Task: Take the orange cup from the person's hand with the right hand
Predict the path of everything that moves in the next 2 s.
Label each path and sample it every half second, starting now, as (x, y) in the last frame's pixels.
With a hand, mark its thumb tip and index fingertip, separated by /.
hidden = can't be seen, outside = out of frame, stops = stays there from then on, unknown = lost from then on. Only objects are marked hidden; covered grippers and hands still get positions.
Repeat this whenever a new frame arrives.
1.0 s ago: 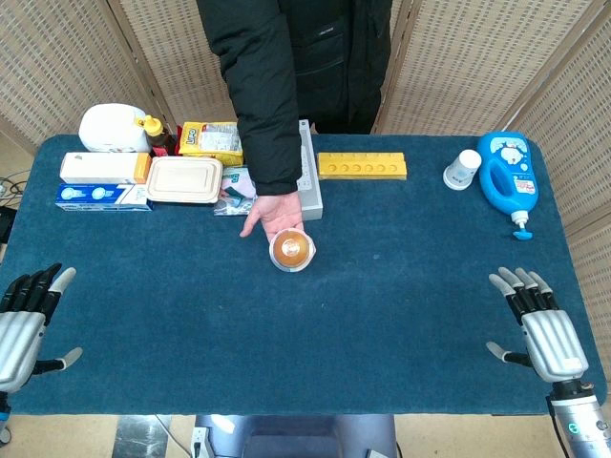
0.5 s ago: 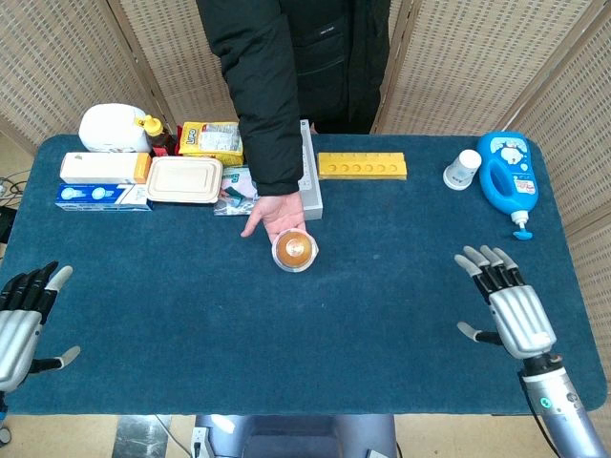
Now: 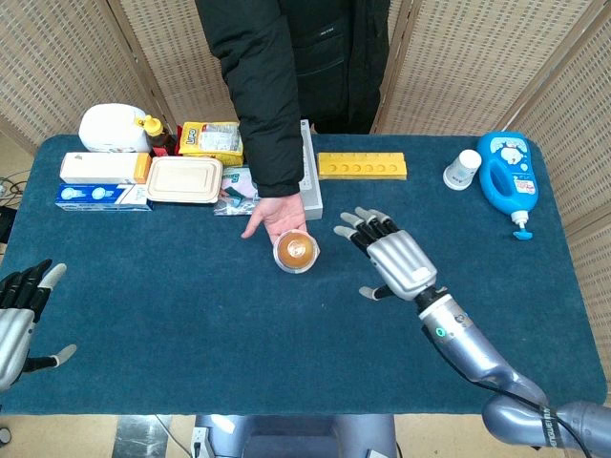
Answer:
orange cup: (296, 251) (296, 252) (299, 249) (347, 240) (367, 248)
right robot hand: (360, 290)/(335, 229) (295, 283)/(270, 232) (287, 260)/(280, 232) (335, 253)/(329, 225) (355, 260)/(350, 232)
human hand: (243, 237)/(285, 264) (243, 237)/(285, 264) (241, 233)/(285, 262) (237, 234)/(285, 263) (230, 234)/(279, 263)

